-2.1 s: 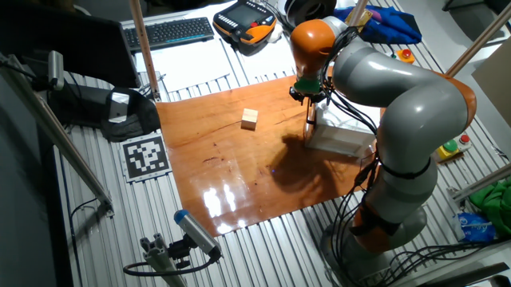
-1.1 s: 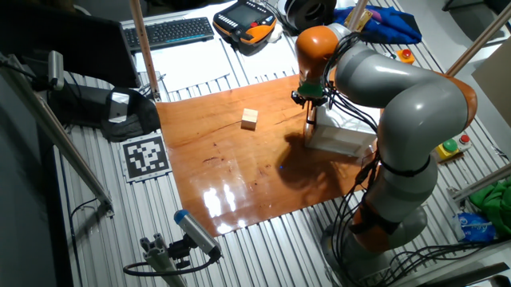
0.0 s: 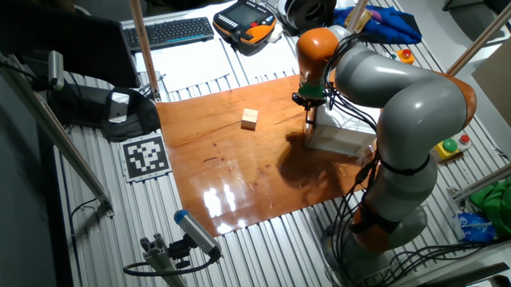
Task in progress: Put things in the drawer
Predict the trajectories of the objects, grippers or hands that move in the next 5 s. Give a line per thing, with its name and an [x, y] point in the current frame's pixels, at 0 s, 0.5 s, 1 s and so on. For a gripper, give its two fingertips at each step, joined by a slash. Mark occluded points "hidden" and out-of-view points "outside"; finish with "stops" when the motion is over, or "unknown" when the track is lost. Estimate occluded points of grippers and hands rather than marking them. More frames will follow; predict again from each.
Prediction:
white drawer with black handle: [343, 116] [342, 116] [341, 117] [339, 117] [337, 117] [336, 117] [334, 117] [332, 117] [331, 117] [328, 117] [325, 118]
gripper: [304, 108]/[307, 108] [305, 108]/[306, 108] [305, 108]/[306, 108] [302, 108]/[304, 109] [301, 108]/[302, 109] [299, 108]/[301, 109] [297, 108]/[299, 109] [296, 108]/[297, 108] [294, 108]/[296, 108] [292, 108]/[294, 108] [288, 109]/[290, 109]

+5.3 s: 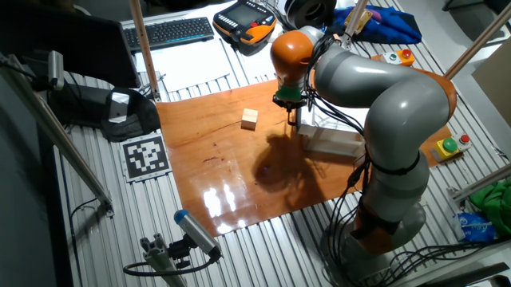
white drawer with black handle: [323, 118] [322, 118] [321, 118] [319, 118] [317, 119] [315, 119] [314, 120] [313, 120] stops
gripper: [288, 109]/[289, 109] [287, 109]/[288, 109] [285, 109]/[287, 109] [283, 109]/[285, 109] [282, 109]/[283, 109] [280, 110]/[281, 110] [278, 111]/[279, 111] [277, 110]/[279, 110] [276, 110]/[277, 110] stops

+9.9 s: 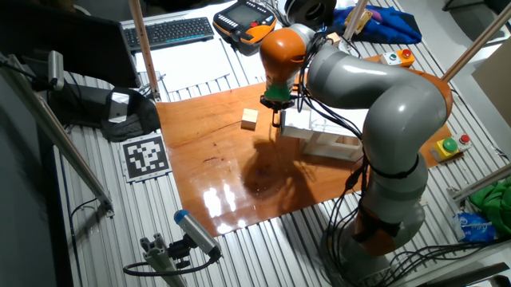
gripper: [275, 110]/[275, 110] [275, 111]/[275, 111] [275, 111]/[275, 111] [275, 111]/[275, 111] [275, 111]/[275, 111] [275, 111]/[275, 111] [272, 111]/[272, 111] [264, 110]/[264, 110] [258, 112]/[258, 112] stops

